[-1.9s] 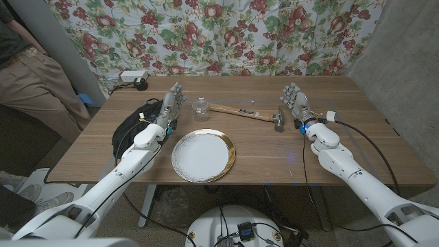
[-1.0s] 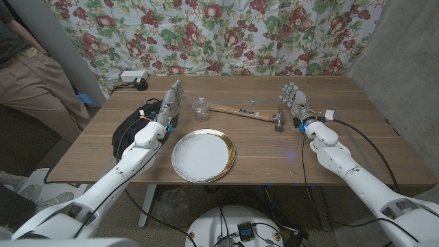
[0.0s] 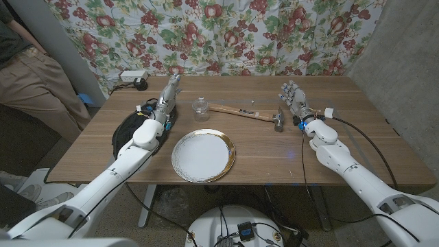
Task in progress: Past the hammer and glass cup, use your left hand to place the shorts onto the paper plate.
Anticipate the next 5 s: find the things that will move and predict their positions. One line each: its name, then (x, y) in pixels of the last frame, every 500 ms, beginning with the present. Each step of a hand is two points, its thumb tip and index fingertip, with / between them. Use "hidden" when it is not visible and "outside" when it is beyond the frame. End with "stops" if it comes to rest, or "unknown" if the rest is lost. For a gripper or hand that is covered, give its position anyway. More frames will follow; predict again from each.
left robot hand: (179, 75)/(175, 75) (178, 73)/(171, 71) (176, 71)/(167, 70) (174, 71)/(163, 68) (171, 70)/(158, 65) (169, 69)/(154, 62) (166, 70)/(151, 60) (164, 71)/(150, 58) (163, 74)/(150, 59) (164, 79)/(151, 63) (164, 84)/(152, 67)

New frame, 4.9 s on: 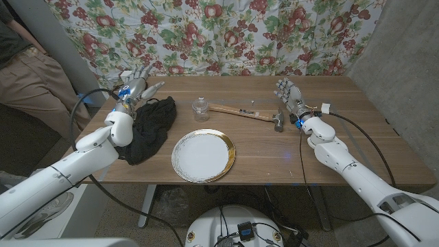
left robot hand: (164, 83)/(152, 66) (164, 87)/(151, 70) (165, 92)/(151, 75) (164, 97)/(150, 80) (164, 100)/(150, 85) (165, 104)/(151, 89) (165, 108)/(152, 94) (166, 110)/(153, 97) (166, 113)/(154, 99) (167, 116)/(155, 102) (169, 118)/(157, 105)

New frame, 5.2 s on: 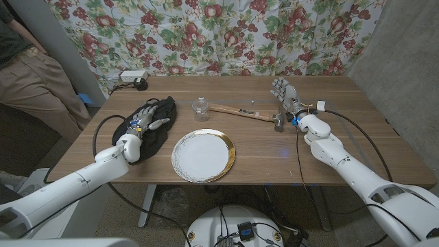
black shorts: (145, 130) (145, 130) (143, 130) (142, 131) (142, 129) (143, 125) (145, 122) (147, 119) (150, 115) (156, 112) (161, 110)
left robot hand: (169, 119)/(157, 106) (169, 123)/(157, 109) (161, 124)/(154, 110) (155, 124)/(151, 110) (153, 119)/(149, 107) (153, 114)/(148, 102) (154, 109)/(149, 98) (154, 105)/(150, 93) (156, 101)/(152, 89) (161, 98)/(156, 85) (166, 95)/(160, 82)

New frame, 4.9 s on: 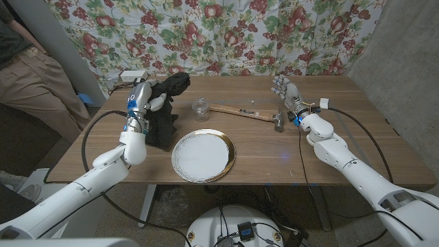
black shorts: (160, 110) (165, 108) (169, 107) (173, 106) (177, 105) (182, 105) (187, 105) (191, 107) (195, 108) (197, 111) (198, 115)
left robot hand: (165, 95)/(159, 82) (170, 94)/(164, 80) (175, 93)/(170, 78) (179, 92)/(176, 77) (183, 91)/(182, 76) (188, 91)/(188, 75) (193, 92)/(194, 77) (197, 94)/(200, 78) (201, 96)/(205, 80) (204, 99)/(209, 83) (204, 102)/(210, 86)

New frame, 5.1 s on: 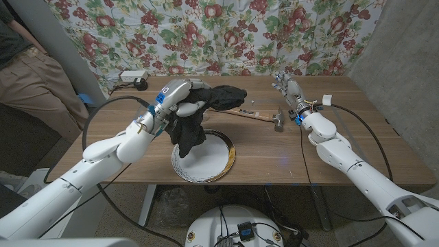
black shorts: (198, 115) (195, 119) (195, 123) (196, 127) (196, 130) (196, 132) (196, 135) (196, 137) (197, 139) (199, 141) (200, 142)
left robot hand: (204, 103)/(211, 87) (203, 107)/(209, 92) (204, 111)/(209, 97) (205, 115)/(210, 101) (206, 119)/(212, 105) (206, 121)/(212, 108) (206, 126)/(211, 112) (205, 128)/(211, 115) (206, 130)/(214, 119) (209, 135)/(217, 123) (213, 136)/(221, 122)

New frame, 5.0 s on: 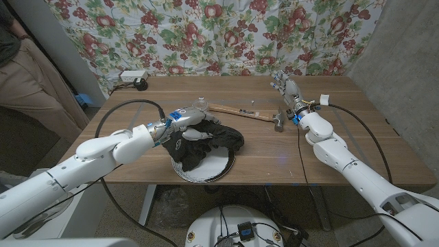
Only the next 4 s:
black shorts: (200, 142) (200, 143) (201, 146) (202, 150) stops
left robot hand: (213, 136)/(221, 122) (213, 138)/(223, 119) (214, 137)/(223, 113) (216, 136)/(224, 107) (216, 132)/(221, 100) (216, 126)/(218, 94) (214, 121)/(214, 88) (212, 115)/(211, 82) (211, 110)/(209, 78)

